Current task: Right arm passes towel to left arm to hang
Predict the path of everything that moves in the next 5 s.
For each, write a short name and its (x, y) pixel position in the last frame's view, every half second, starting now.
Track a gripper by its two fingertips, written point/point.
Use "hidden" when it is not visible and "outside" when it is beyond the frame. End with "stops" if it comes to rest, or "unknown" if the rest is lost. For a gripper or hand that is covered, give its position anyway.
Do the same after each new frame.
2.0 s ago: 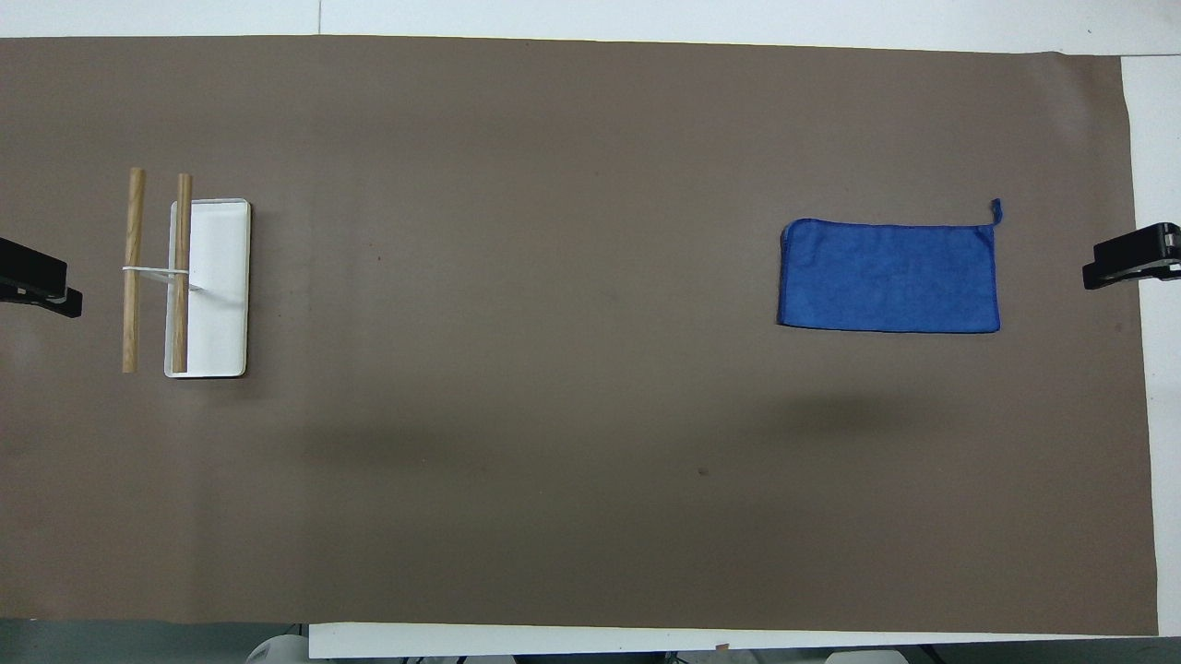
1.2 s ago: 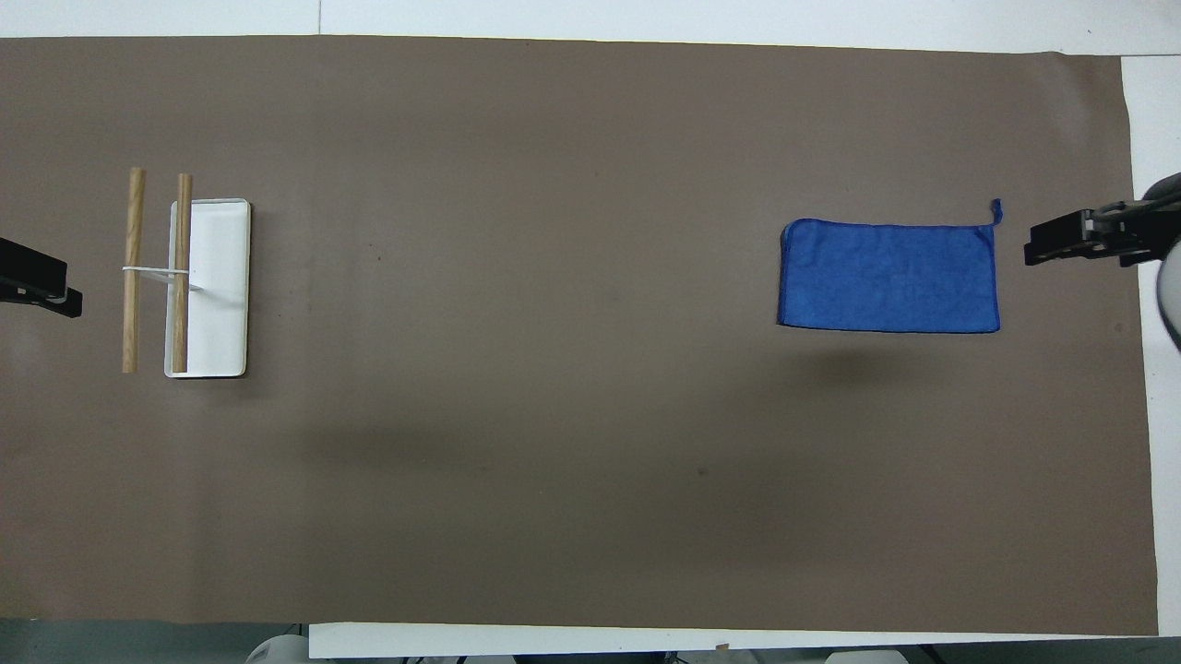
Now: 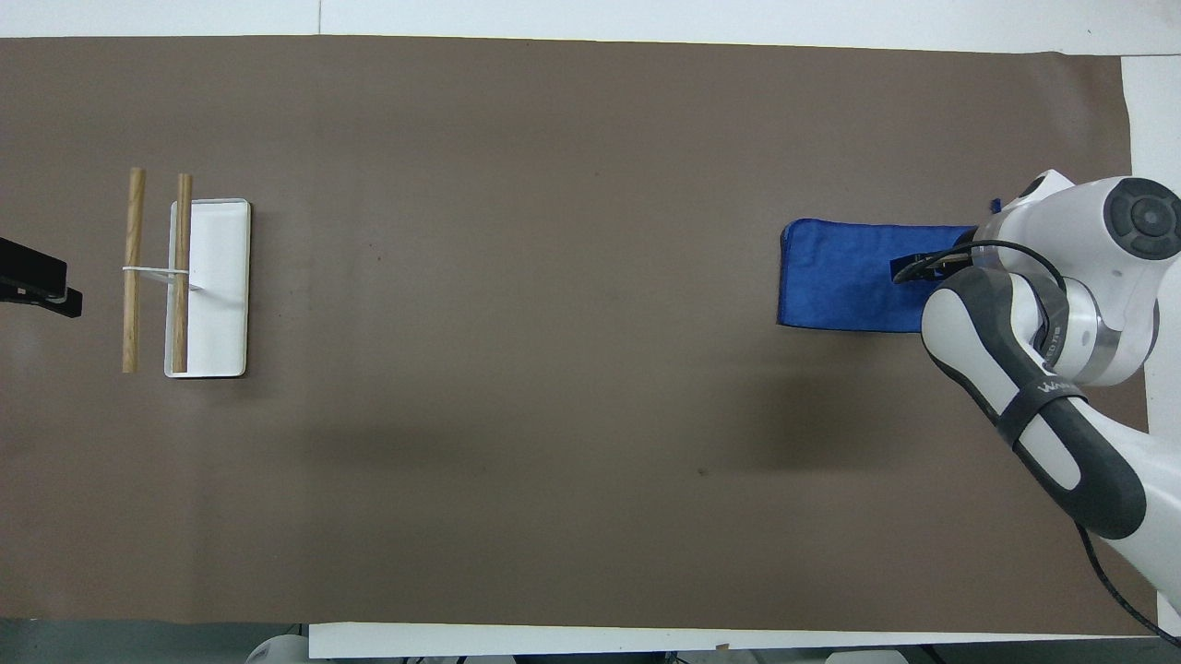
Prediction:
blue towel: (889, 277) (890, 277) (893, 277) (877, 276) (792, 277) (639, 285) (482, 285) (359, 248) (312, 245) stops
robot's left gripper: (66, 305)/outside (66, 305)/outside (66, 305)/outside (66, 305)/outside (66, 305)/outside (91, 291)/outside (208, 293)/(163, 372) (236, 267)/(238, 358) (213, 224)/(241, 312) (243, 231)/(268, 316) (260, 237)/(279, 301)
robot's right gripper: (958, 268)/(895, 272) (942, 274)/(887, 278) (927, 273)/(900, 276) (906, 275)/(902, 275) (820, 267)/(816, 266) (656, 271)/(651, 268) (488, 260)/(486, 255) (366, 208)/(365, 201) (334, 214)/(333, 207) stops

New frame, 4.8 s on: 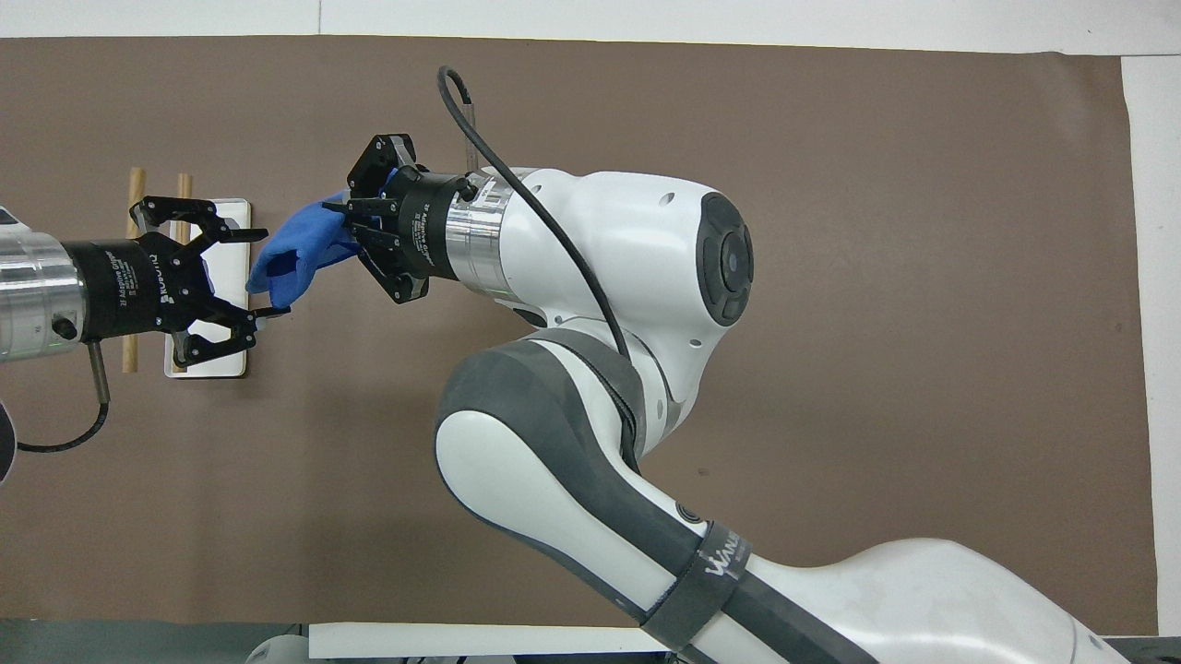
blue towel: (312, 243) (312, 243) (310, 244) (306, 250) (289, 295) (282, 290) (267, 294) (240, 302) (205, 283) (172, 247) (159, 232)
robot's left gripper: (258, 236)/(279, 306) (270, 249)/(281, 287) (274, 265)/(275, 267) (273, 264)/(274, 265) (268, 255)/(269, 257) (249, 241)/(249, 242) (207, 254)/(207, 255) (191, 246)/(190, 247) (119, 222)/(118, 223) (78, 183)/(77, 185) (56, 169)/(56, 170)
robot's right gripper: (336, 214)/(335, 207) (336, 214)/(335, 207) (336, 214)/(335, 207) (337, 218)/(335, 203) (361, 255)/(336, 165) (465, 219)/(408, 151) (650, 228)/(584, 208) (921, 250)/(845, 249) (1042, 258)/(958, 257) (1083, 263)/(992, 263) (1108, 263)/(1016, 266)

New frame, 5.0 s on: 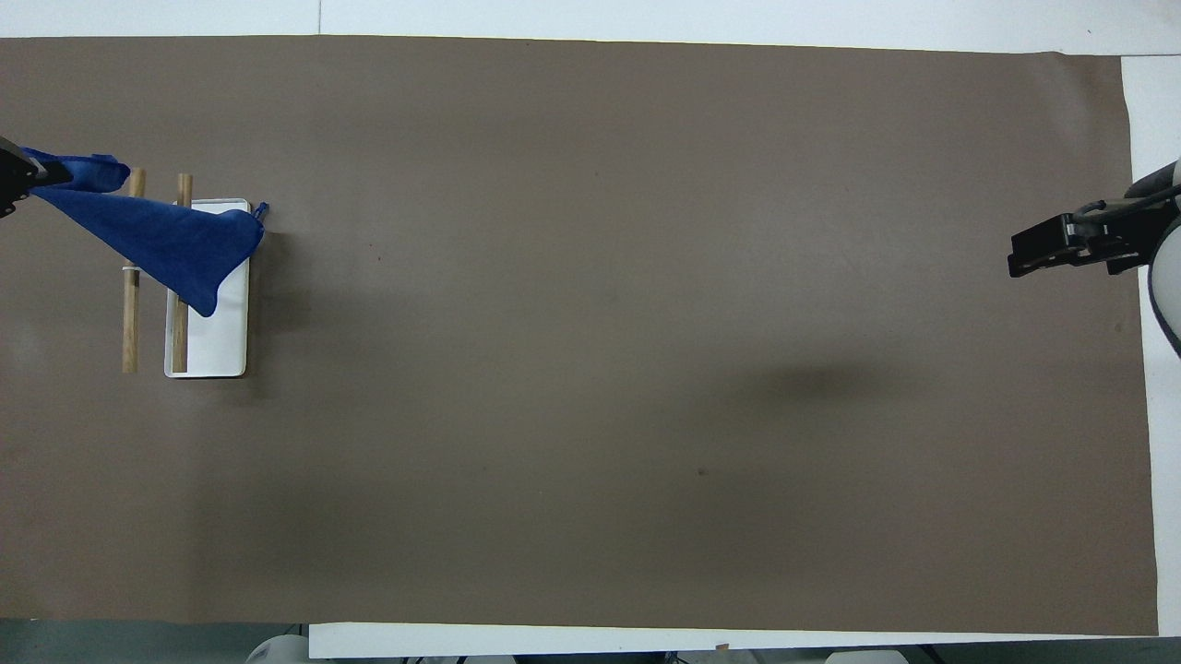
blue towel: (159, 232) (153, 229) (151, 248) (147, 262) (145, 272) (150, 271) (177, 271) stops
robot's left gripper: (57, 169)/(56, 170) (40, 161)/(40, 162) (25, 204)/(23, 205) (32, 245)/(26, 246) outside (16, 248)/(10, 250) (14, 250)/outside outside (24, 283)/outside (64, 272)/outside (38, 275)/outside
robot's right gripper: (1108, 263)/(1016, 266) (1107, 264)/(1014, 266) (1106, 264)/(1014, 266) (1106, 264)/(1014, 266) (1106, 264)/(1014, 266) (1106, 264)/(1014, 266) (1106, 264)/(1014, 266) (1106, 264)/(1014, 266) (1127, 265)/(1034, 265) (1139, 263)/(1044, 262) (1138, 264)/(1044, 263)

